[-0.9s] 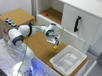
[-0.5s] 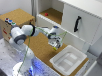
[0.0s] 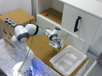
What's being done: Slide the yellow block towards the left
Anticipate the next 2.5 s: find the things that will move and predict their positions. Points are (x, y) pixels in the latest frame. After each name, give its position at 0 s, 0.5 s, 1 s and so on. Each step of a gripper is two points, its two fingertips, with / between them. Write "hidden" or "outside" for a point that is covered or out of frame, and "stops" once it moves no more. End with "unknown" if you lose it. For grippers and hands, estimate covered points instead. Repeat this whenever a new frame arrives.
yellow block: (55, 48) (55, 48) (54, 48) (53, 47) (51, 46) (50, 45)
gripper: (57, 47)/(56, 47) (57, 47)/(57, 47) (56, 46)/(56, 46) (55, 45)/(55, 45) (54, 44)/(54, 44) (52, 44)/(52, 44)

